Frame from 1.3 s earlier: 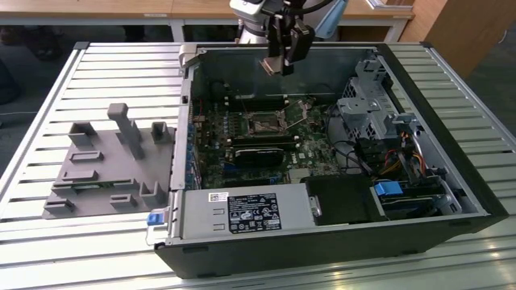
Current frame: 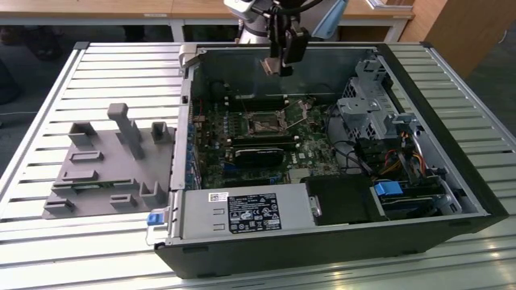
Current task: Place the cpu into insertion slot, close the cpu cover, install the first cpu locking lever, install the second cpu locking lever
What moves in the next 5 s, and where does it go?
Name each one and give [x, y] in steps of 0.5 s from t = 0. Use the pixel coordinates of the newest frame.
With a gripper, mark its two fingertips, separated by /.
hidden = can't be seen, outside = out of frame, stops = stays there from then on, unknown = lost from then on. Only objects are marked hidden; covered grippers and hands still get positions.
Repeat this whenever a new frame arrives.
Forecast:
silver square CPU: [275, 66] [275, 68] [274, 70] [274, 71] [274, 73] [273, 74] [273, 76] [273, 77] [273, 79] stops
gripper: [285, 77]/[277, 62] [285, 78]/[277, 63] [284, 80]/[277, 65] [284, 82]/[277, 67] [284, 84]/[277, 69] [284, 86]/[277, 71] [284, 87]/[277, 72] [284, 89]/[277, 74] [284, 90]/[277, 76] stops

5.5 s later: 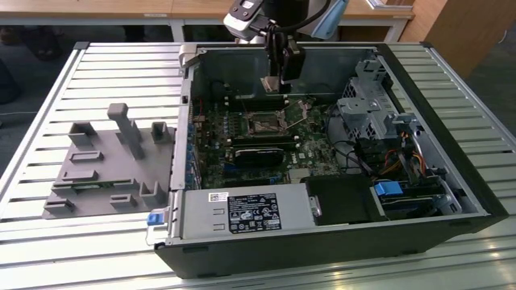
silver square CPU: [273, 84] [273, 86] [273, 87] [273, 88] [273, 90] [273, 91] [273, 92] stops
gripper: [284, 95]/[277, 81] [284, 96]/[277, 82] [284, 98]/[277, 84] [284, 99]/[277, 85] [284, 101]/[277, 87] [284, 102]/[277, 88] stops

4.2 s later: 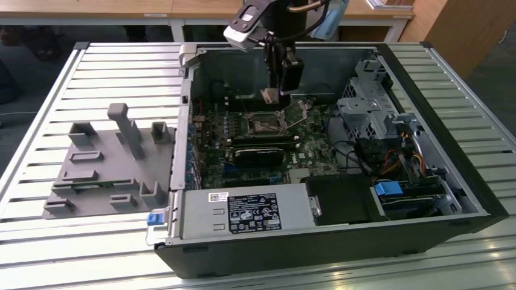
silver square CPU: [273, 95] [273, 95] [273, 95] [272, 95] [272, 95] [271, 97] [271, 100] [270, 102] [270, 104] stops
gripper: [284, 106]/[277, 93] [283, 106]/[276, 92] [282, 106]/[276, 92] [281, 106]/[275, 91] [281, 106]/[275, 91] [280, 109]/[274, 94] [279, 111]/[274, 96] [279, 114]/[273, 99] [278, 116]/[273, 101] stops

